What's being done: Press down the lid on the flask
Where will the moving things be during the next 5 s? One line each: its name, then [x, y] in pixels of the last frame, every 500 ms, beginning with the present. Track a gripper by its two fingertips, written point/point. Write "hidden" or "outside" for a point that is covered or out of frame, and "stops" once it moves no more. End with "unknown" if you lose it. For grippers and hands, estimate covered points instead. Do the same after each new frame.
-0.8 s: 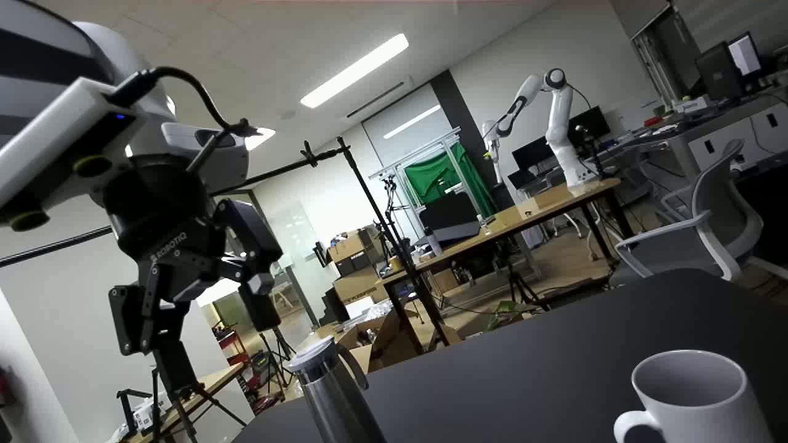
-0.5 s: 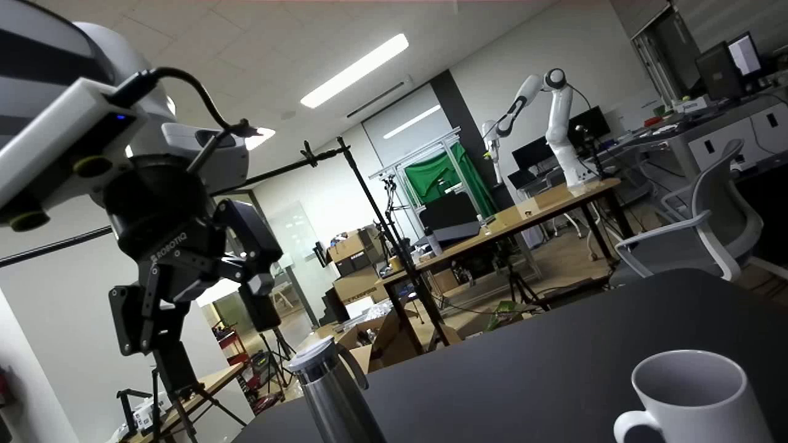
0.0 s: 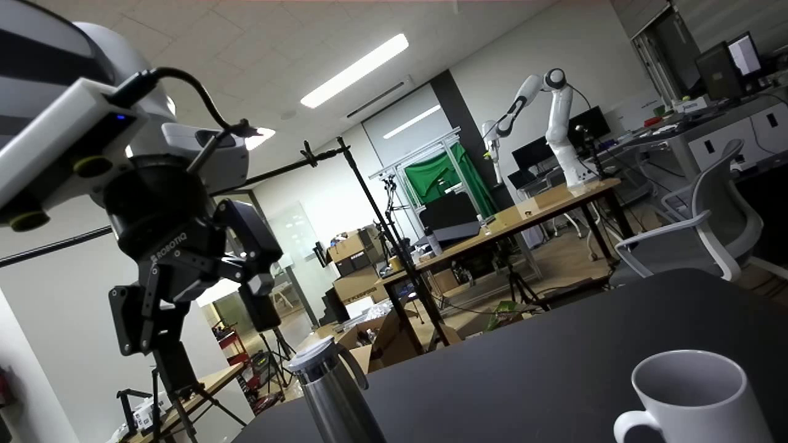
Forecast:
black robot gripper: [185, 394]/[268, 327] [221, 367]/[278, 321] [258, 339]/[289, 316] [292, 314]/[298, 310] [292, 313]/[299, 309] [289, 320]/[295, 317] [289, 342]/[295, 339] [300, 350]/[307, 346] [301, 353]/[307, 350] [299, 356]/[305, 352] [294, 352]/[300, 349]

